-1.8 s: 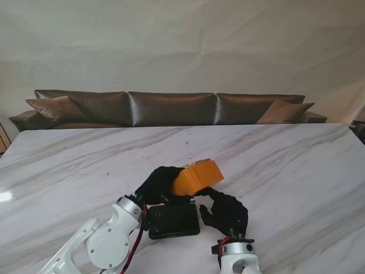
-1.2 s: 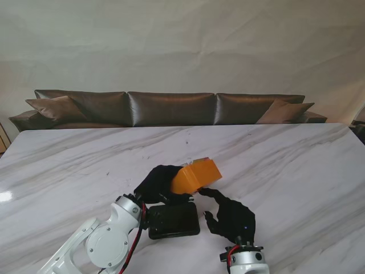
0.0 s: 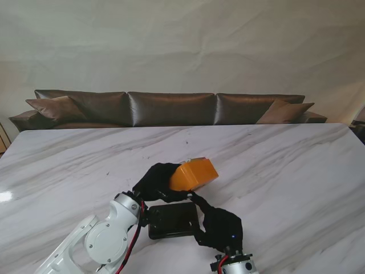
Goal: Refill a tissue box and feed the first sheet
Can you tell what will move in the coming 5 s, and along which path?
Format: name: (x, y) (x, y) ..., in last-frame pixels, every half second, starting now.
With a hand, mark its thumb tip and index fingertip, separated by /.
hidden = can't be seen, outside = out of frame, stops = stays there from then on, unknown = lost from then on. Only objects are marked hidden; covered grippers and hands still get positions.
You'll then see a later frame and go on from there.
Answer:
orange tissue box: (193, 175) (193, 179) (195, 181) (196, 177) (196, 177) (196, 178) (197, 181) (201, 183) (200, 182) stops
gold tissue pack: (190, 168) (190, 172) (192, 174) (193, 170) (193, 170) (193, 171) (195, 174) (199, 176) (198, 174) (195, 172) (195, 172)
left robot hand: (190, 195)/(182, 165) (190, 199)/(182, 169) (192, 201)/(185, 170) (193, 197)/(185, 167) (193, 198)/(185, 167) (193, 198)/(186, 168) (195, 202)/(187, 171) (197, 204)/(190, 172) (197, 203)/(189, 171) stops
right robot hand: (192, 223)/(190, 194) (193, 220)/(192, 195) (211, 215)/(195, 196) (209, 221)/(196, 194) (206, 220)/(197, 191) (201, 219)/(194, 195) (205, 215)/(197, 197) (212, 215)/(199, 199) (208, 216)/(201, 201) (202, 217)/(203, 202) (197, 214)/(203, 199)

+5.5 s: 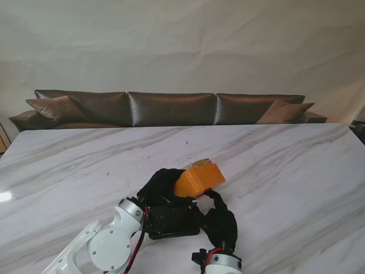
white tissue sheet: hidden hidden hidden hidden hidden hidden (207, 192) (207, 194) (205, 197) (207, 201) (206, 202)
right robot hand: (193, 208)/(205, 192) (200, 199)/(204, 193) (198, 199)/(204, 192) (199, 198)/(204, 192) (200, 199)/(204, 192) (209, 200)/(213, 195) (217, 201)/(220, 198) (205, 198)/(215, 198) (206, 198)/(212, 197) (216, 205)/(220, 203) (214, 203)/(224, 200)

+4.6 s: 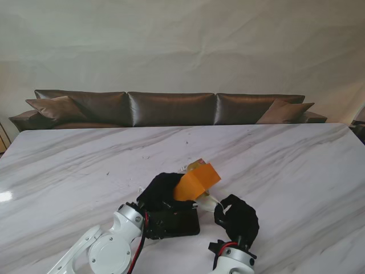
orange tissue box: (196, 182) (194, 182) (183, 178) (165, 165) (157, 165) (159, 167) (161, 170) stops
gold tissue pack: (190, 173) (188, 172) (176, 168) (156, 157) (150, 157) (156, 159) (159, 161) stops
white tissue sheet: (208, 202) (206, 201) (194, 201) (171, 186) (163, 185) (165, 184) hidden hidden hidden hidden hidden
left robot hand: (196, 205)/(186, 175) (194, 204)/(185, 174) (183, 200)/(177, 172) (168, 186)/(167, 161) (162, 183)/(163, 162) (161, 185)/(165, 166) (156, 186)/(163, 170) (156, 187)/(159, 176) (151, 184)/(145, 178) (146, 181)/(132, 181) (147, 176)/(130, 180)
right robot hand: (218, 207)/(222, 205) (213, 203)/(224, 199) (225, 197)/(242, 183) (220, 195)/(237, 182) (211, 194)/(226, 182) (206, 193)/(221, 181) (203, 192)/(217, 180) (198, 192)/(211, 181) (190, 189)/(201, 178) (182, 186)/(191, 176) (180, 186)/(189, 175)

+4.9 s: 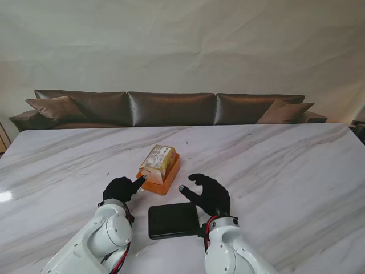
orange tissue box: (159, 173) (161, 172) (164, 171) (171, 171) (179, 171) (182, 173) (184, 176) stops
gold tissue pack: (158, 164) (159, 163) (163, 161) (171, 162) (180, 163) (185, 165) (186, 169) stops
left robot hand: (145, 177)/(129, 180) (152, 174)/(137, 176) (151, 174)/(140, 172) (155, 171)/(146, 167) (160, 167)/(153, 161) (163, 167)/(156, 162) (162, 172)/(156, 168) (161, 170)/(155, 169) (151, 174)/(142, 176) (147, 179)/(140, 185) (145, 184)/(141, 194)
right robot hand: (181, 188)/(189, 177) (177, 175)/(186, 167) (177, 167)/(188, 162) (183, 168)/(195, 164) (190, 168)/(204, 166) (192, 175)/(206, 171) (194, 175)/(208, 174) (194, 179)/(208, 176) (204, 182)/(217, 180) (202, 188)/(214, 189) (196, 195)/(208, 200)

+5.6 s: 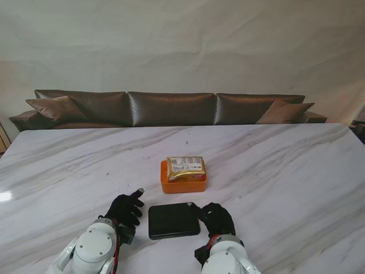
black rectangular lid: (174, 220) (174, 220) (181, 223) (184, 222) (184, 222) (183, 222) (181, 221) (180, 222) stops
left robot hand: (142, 190)/(143, 204) (143, 182)/(147, 197) (158, 183)/(160, 199) (161, 181)/(162, 196) (152, 182)/(155, 197) (154, 182)/(157, 197) (157, 182)/(160, 197) (159, 180)/(161, 196) (159, 182)/(160, 197) (159, 181)/(160, 196) (160, 178)/(161, 193)
right robot hand: (189, 204)/(201, 212) (187, 204)/(198, 215) (190, 205)/(202, 216) (195, 206)/(206, 217) (205, 201)/(216, 216) (209, 202)/(214, 221) (201, 201)/(207, 221) (197, 203)/(205, 221) (192, 205)/(203, 221) stops

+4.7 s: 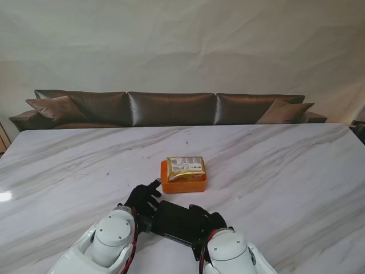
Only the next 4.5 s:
black rectangular lid: (177, 224) (177, 222) (176, 220) (175, 214) (173, 206) (171, 196) (171, 186) (173, 179) (175, 174) (177, 169)
left robot hand: (160, 180)/(160, 195) (160, 177)/(161, 192) (160, 174)/(160, 189) (158, 170)/(159, 185) (158, 161)/(158, 177) (157, 153)/(156, 168) (158, 145)/(157, 161) (161, 138)/(158, 154) (163, 133)/(160, 149) (165, 128)/(163, 144)
right robot hand: (190, 206)/(201, 221) (189, 206)/(201, 221) (189, 204)/(200, 218) (187, 197)/(199, 212) (185, 189)/(197, 203) (181, 177)/(195, 191) (179, 165)/(194, 179) (181, 157)/(194, 171) (183, 154)/(196, 167) (185, 150)/(198, 163)

